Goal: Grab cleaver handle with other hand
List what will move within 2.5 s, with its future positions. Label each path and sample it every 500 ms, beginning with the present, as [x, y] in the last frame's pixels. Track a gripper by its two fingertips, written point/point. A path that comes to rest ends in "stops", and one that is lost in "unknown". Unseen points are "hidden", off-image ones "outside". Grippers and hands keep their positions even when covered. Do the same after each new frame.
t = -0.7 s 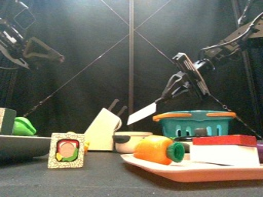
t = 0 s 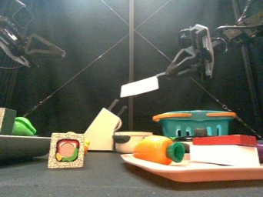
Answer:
toy cleaver with white blade: [143, 85] [144, 75] [140, 66] [135, 66] [133, 65] [133, 65]
left gripper: [64, 55]/[62, 54] [69, 46]/[67, 44] [82, 62]/[78, 57] [95, 69]/[93, 62] [105, 70]/[103, 66] [112, 68]/[109, 68]
right gripper: [167, 74]/[166, 72] [171, 67]/[170, 65] [171, 57]/[170, 55] [167, 56]/[166, 54] [165, 55]/[164, 53] [165, 55]/[164, 53]

